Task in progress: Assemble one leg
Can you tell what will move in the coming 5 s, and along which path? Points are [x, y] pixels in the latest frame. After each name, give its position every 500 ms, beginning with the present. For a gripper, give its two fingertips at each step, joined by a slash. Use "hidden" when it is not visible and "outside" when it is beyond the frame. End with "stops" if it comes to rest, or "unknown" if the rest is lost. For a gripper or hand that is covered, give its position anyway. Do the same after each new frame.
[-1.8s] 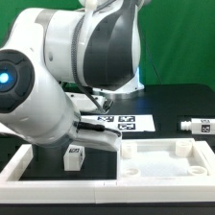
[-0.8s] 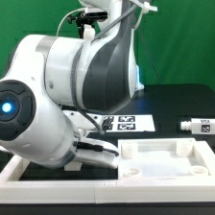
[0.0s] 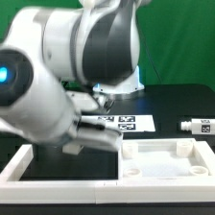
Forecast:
white table leg with tags: [75, 139] [95, 121] [141, 114] [165, 115] [174, 123] [183, 130] [188, 133] [194, 135] [198, 143] [205, 145] [202, 146]
gripper: [69, 138]/[83, 140] [84, 124]/[99, 127] [127, 114]/[142, 115] [162, 115]/[178, 116] [170, 125]/[187, 125] [174, 128]/[192, 127] [178, 126]/[196, 125] [185, 132]/[202, 132] [189, 139]/[206, 138] [196, 141]/[213, 141] [197, 141]/[213, 140]

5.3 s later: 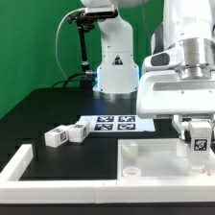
white table leg with tags: [200, 146] [198, 150] [198, 150] [200, 150] [199, 150] [198, 150] [195, 150] [189, 149] [193, 149] [201, 150] [202, 151]
white square tabletop: [164, 161] [161, 160] [161, 159] [161, 159] [161, 159] [161, 159] [160, 159] [159, 159] [162, 160] stops
gripper: [190, 142]/[207, 141] [189, 146]/[206, 146] [188, 146]/[205, 146] [176, 138]/outside [165, 147]/[207, 147] [173, 148]/[213, 149] [178, 148]/[204, 149] [183, 147]/[199, 150] [194, 147]/[203, 152] [194, 145]/[208, 154] [185, 134]/outside

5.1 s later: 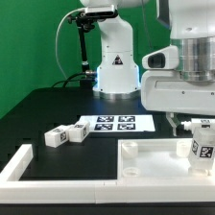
gripper: [183, 136]/outside [179, 146]/outside [189, 145]/[207, 147] [196, 143]/[208, 148] [199, 142]/[213, 151] [183, 143]/outside [180, 144]/outside [192, 143]/[208, 147] [194, 143]/[201, 148] [187, 139]/[213, 147] [178, 141]/outside

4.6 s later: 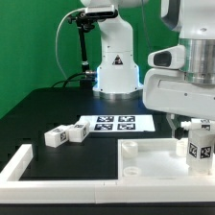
gripper: [186, 139]/outside [179, 142]/outside [183, 143]/[213, 142] [195, 141]/[212, 144] [195, 142]/[207, 147] [178, 136]/outside [175, 139]/outside [181, 141]/outside [186, 140]/[210, 143] [197, 138]/[207, 147] [199, 137]/[209, 149]

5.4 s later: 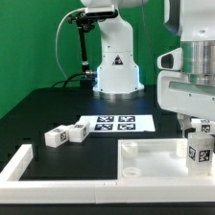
white table leg with tags: [200, 155] [200, 155] [197, 154] [193, 154] [196, 154] [202, 155] stops
gripper: [192, 139]/outside [182, 144]/outside [172, 143]/[212, 143] [183, 143]/[201, 144] [196, 141]/[207, 146] [203, 141]/[205, 147] [192, 142]/outside [185, 145]/outside [192, 148]/outside [195, 146]/[206, 152] [200, 147]/[203, 154]

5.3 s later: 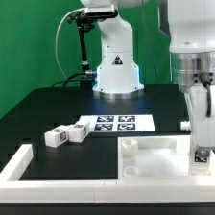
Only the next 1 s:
gripper: [201, 146]/[203, 154] [203, 147]/[199, 154] [204, 145]/[199, 157]

